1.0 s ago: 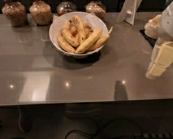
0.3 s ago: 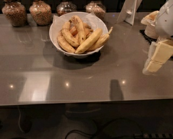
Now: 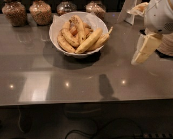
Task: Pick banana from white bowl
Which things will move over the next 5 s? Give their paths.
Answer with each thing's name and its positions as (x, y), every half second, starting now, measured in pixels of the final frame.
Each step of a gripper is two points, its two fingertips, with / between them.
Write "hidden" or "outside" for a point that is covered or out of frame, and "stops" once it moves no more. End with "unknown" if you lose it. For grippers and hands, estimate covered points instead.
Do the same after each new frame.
robot gripper: (134, 64)/(128, 12) (118, 50)/(113, 1) (109, 44)/(104, 0) (109, 48)/(98, 2) (103, 49)/(91, 13) (98, 49)/(88, 21) (97, 49)/(88, 25) (97, 50)/(89, 29) (100, 46)/(92, 25) (99, 46)/(91, 24) (95, 44)/(89, 26)

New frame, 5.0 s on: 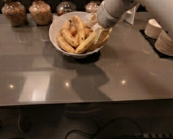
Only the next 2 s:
smooth yellow banana: (88, 41) (85, 43) (84, 43) (85, 41) (87, 39)
robot gripper: (95, 44)/(89, 26) (93, 45)/(87, 29) (91, 46)/(87, 33) (94, 44)/(89, 31) (96, 42)/(92, 30)

